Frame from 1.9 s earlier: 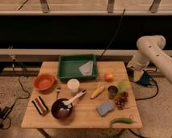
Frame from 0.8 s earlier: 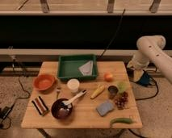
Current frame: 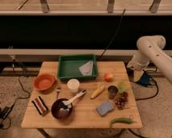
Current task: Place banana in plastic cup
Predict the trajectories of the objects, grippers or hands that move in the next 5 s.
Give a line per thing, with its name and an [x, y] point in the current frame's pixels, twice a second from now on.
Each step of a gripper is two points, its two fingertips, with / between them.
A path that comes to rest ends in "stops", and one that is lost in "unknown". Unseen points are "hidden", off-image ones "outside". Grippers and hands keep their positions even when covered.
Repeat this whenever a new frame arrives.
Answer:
robot's right gripper: [134, 83]/[127, 70] [134, 82]/[127, 69] [129, 77]/[121, 64] [121, 79]/[112, 67] [114, 82]/[104, 71] [111, 85]/[100, 74] [109, 90]/[97, 79] [106, 92]/[95, 81] [103, 88]/[91, 78] [99, 88]/[88, 78] [98, 90]/[87, 80]

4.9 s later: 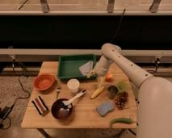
robot's right gripper: [98, 89]/[87, 80] [98, 90]/[88, 81] [100, 90]/[89, 80] [102, 91]/[92, 81] [104, 91]/[94, 82] [105, 93]/[95, 84] [106, 94]/[96, 85] [107, 95]/[96, 86] [105, 95]/[96, 87] [101, 92]/[99, 90] [101, 91]/[100, 90]

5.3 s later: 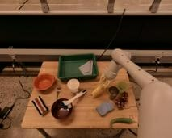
yellow banana: [99, 89] [103, 81] [109, 75] [113, 77] [117, 78] [121, 79] [122, 79] [123, 80] [122, 83] [120, 84] [122, 82]
robot's right gripper: [102, 87]/[101, 87] [105, 80]/[105, 79] [112, 75]/[111, 74] [118, 74]/[118, 73] [124, 78]/[123, 77] [126, 78]/[126, 77] [127, 78]/[127, 77] [128, 79]/[127, 78] [126, 83]/[126, 82] [127, 87]/[122, 81] [132, 88]/[122, 74]

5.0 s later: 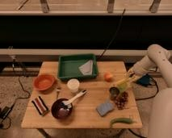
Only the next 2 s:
yellow banana: [122, 82] [120, 81] [119, 79] stops
robot's right gripper: [132, 88]/[122, 74] [133, 89]/[123, 75] [133, 89]/[123, 75] [133, 89]/[123, 75] [135, 84]/[126, 70]

